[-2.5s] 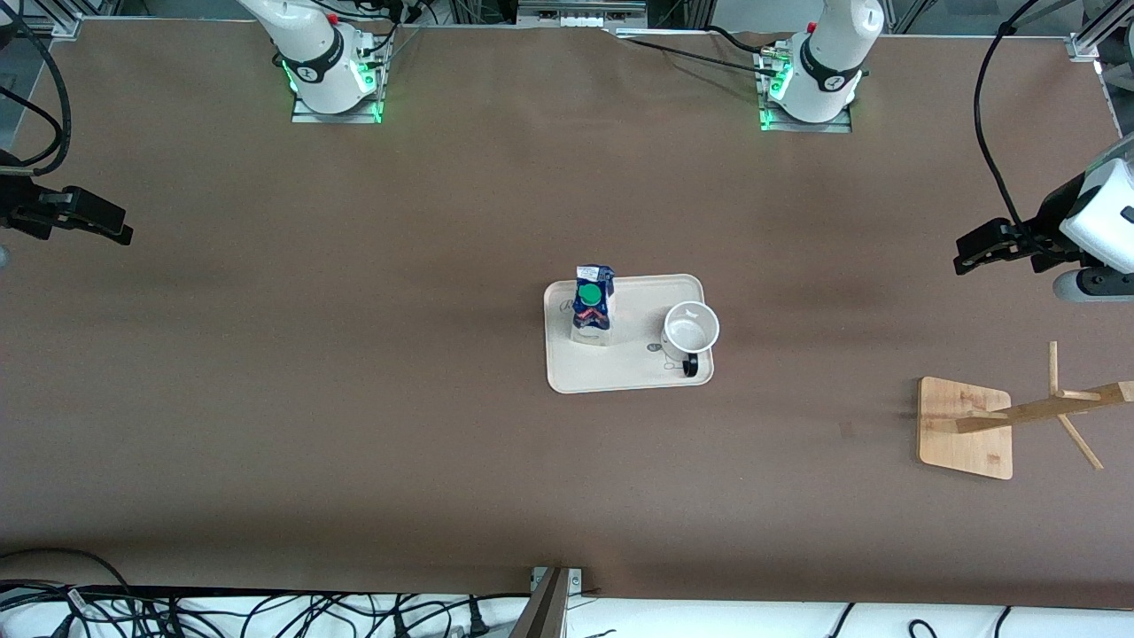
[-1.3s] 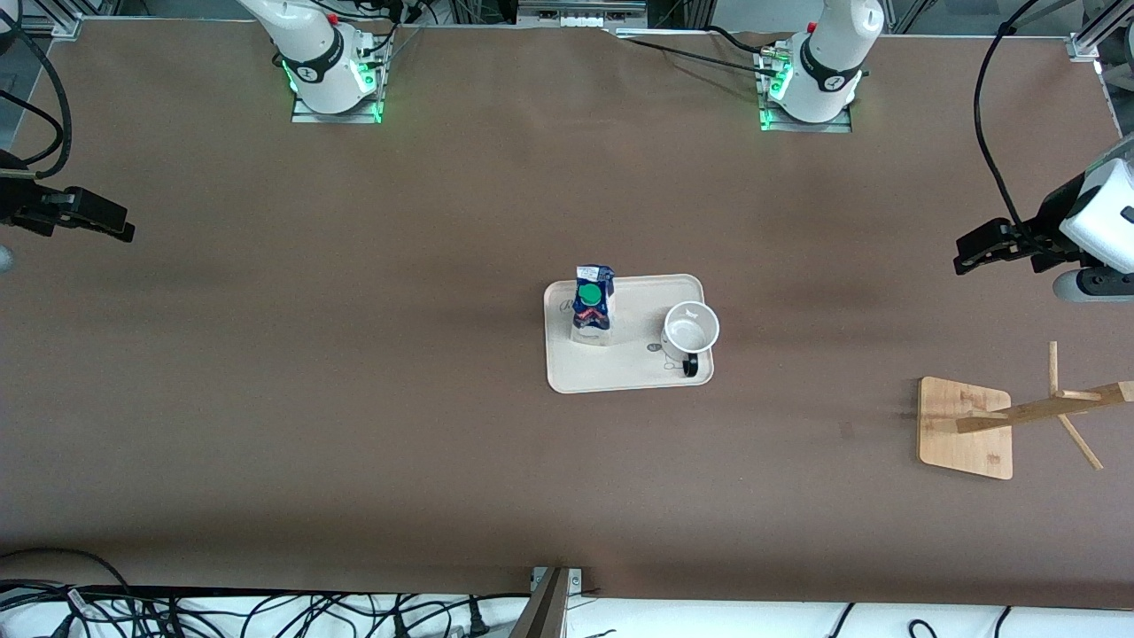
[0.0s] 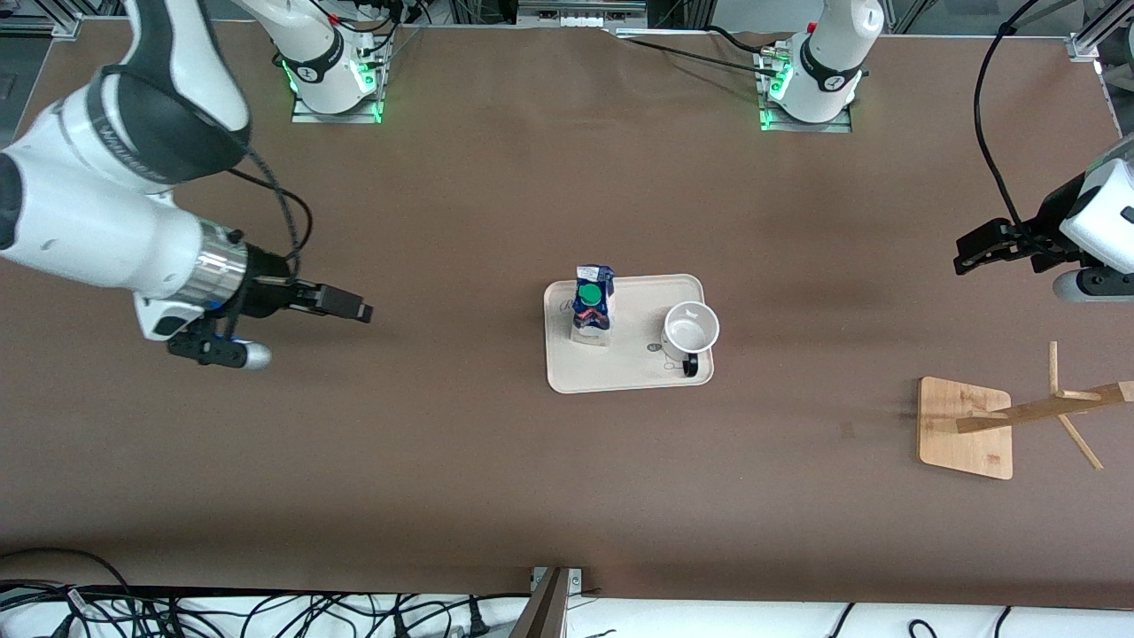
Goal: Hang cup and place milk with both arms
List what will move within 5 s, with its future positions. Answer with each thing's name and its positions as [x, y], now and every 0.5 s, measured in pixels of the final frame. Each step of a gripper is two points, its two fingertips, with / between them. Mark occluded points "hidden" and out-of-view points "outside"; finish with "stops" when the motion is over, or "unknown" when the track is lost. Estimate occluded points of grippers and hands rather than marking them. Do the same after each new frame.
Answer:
blue and white milk carton: [592, 303] [592, 303] [592, 303] [592, 303] [592, 303] [592, 303] [592, 303] [592, 303] [591, 304] [586, 307] [566, 308]
robot's right gripper: [318, 308]/[367, 316] [425, 310]/[473, 326] [484, 300]/[535, 317] [523, 292]/[571, 311] [560, 278]/[607, 296] [564, 276]/[613, 292] [565, 281]/[612, 297] [562, 294]/[610, 304] [559, 298]/[608, 305] [575, 304]/[595, 306] [577, 304]/[593, 306]

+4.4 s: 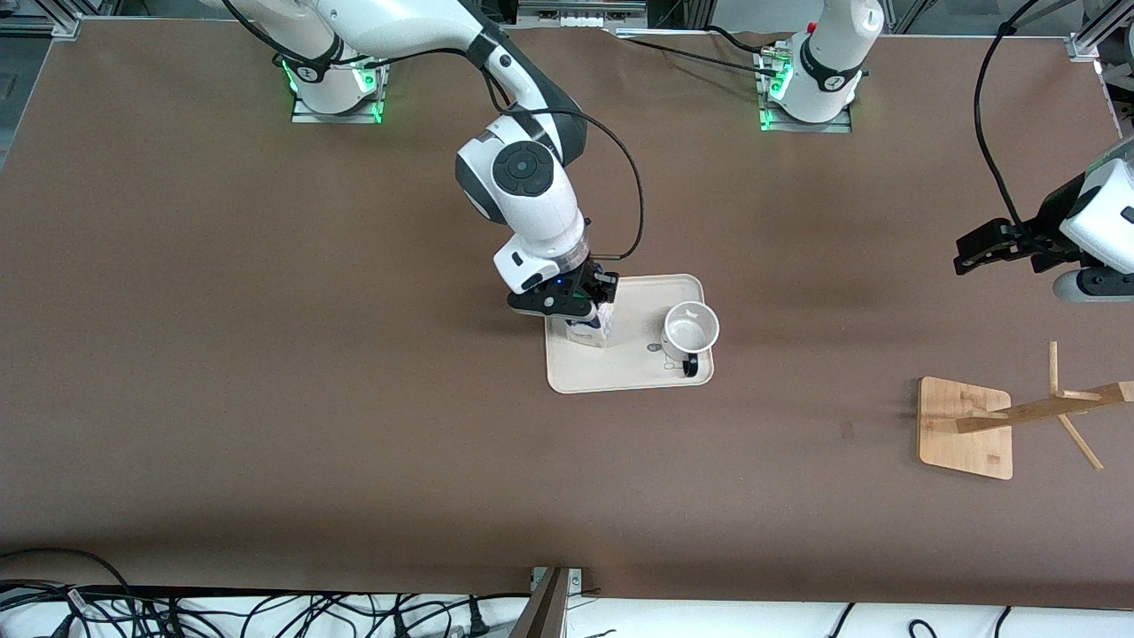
blue and white milk carton: [587, 307] [580, 308] [506, 305] [432, 302] [358, 297] [284, 290] [211, 284] [188, 280] [206, 293] [226, 304] [246, 320]
robot's left gripper: [959, 268]/[1031, 266] [959, 268]/[1031, 266] [959, 268]/[1031, 266] [959, 268]/[1031, 266] [958, 267]/[1030, 266] [958, 267]/[1030, 266] [955, 267]/[1027, 266] [946, 266]/[1018, 266] [914, 260]/[986, 266] [891, 262]/[964, 271] [832, 293]/[895, 302]
robot's right gripper: [572, 303]/[598, 306] [577, 304]/[593, 306] [586, 300]/[603, 302] [495, 282]/[516, 286] [300, 290]/[323, 290] [218, 282]/[241, 284] [183, 283]/[206, 284] [160, 281]/[183, 282] [178, 294]/[200, 295] [201, 306]/[221, 307] [223, 322]/[242, 324]

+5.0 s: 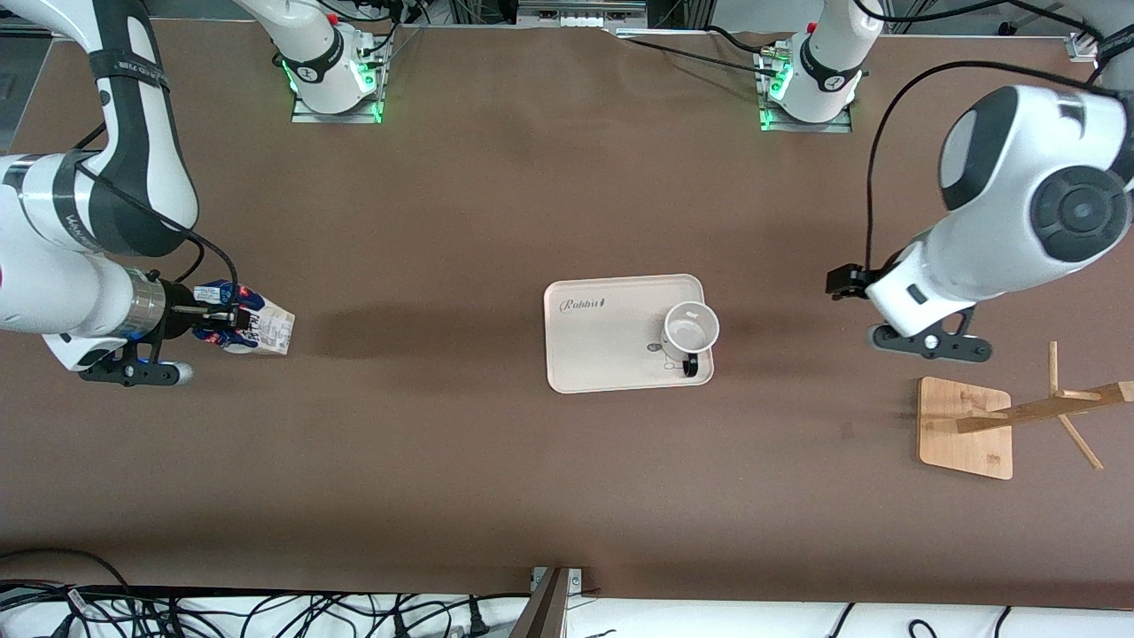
blue and white milk carton: [244, 319] [263, 331] [279, 334] [295, 336] stops
white smiley cup with black handle: [689, 333] [689, 333] hidden hidden hidden hidden [822, 372] [926, 351] [991, 347] [1025, 349] [1047, 348]
robot's left gripper: [837, 293]/[901, 302] [725, 318]/[781, 320] [666, 339]/[717, 337] [647, 334]/[687, 329] [665, 333]/[669, 333] [679, 347]/[682, 347] [824, 374]/[828, 373] [912, 344]/[916, 343] [975, 345]/[980, 344] [1010, 342]/[1015, 341] [1030, 342]/[1034, 342]
robot's right gripper: [222, 322]/[241, 323] [239, 330]/[257, 332] [268, 329]/[284, 330] [274, 332]/[290, 333] [257, 331]/[299, 332] [237, 325]/[285, 323] [146, 292]/[209, 285] [55, 289]/[130, 286] [10, 276]/[90, 276] [15, 266]/[93, 266] [7, 253]/[86, 252]

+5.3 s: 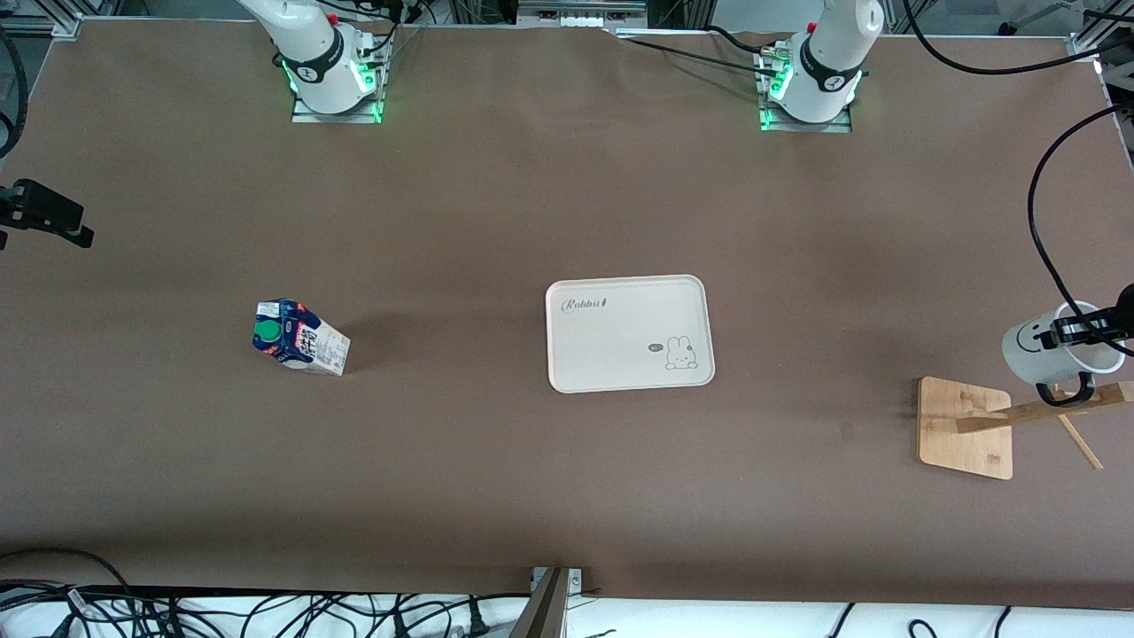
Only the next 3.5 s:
white smiley cup with black handle: [1061, 347] [1063, 357] [1038, 390] stops
robot's left gripper: [1046, 341]/[1051, 340] [1057, 341]/[1062, 340] [1050, 341]/[1068, 341] [1030, 341]/[1095, 341] [1012, 288]/[1085, 292] [982, 259]/[1052, 264] [966, 263]/[1035, 268] [959, 267]/[1027, 269]
robot's right gripper: [7, 243]/[87, 241] [6, 228]/[87, 228] [8, 224]/[89, 225] [13, 226]/[93, 226] [17, 226]/[96, 227] [30, 229]/[106, 229] [35, 230]/[109, 229] [24, 229]/[101, 230]

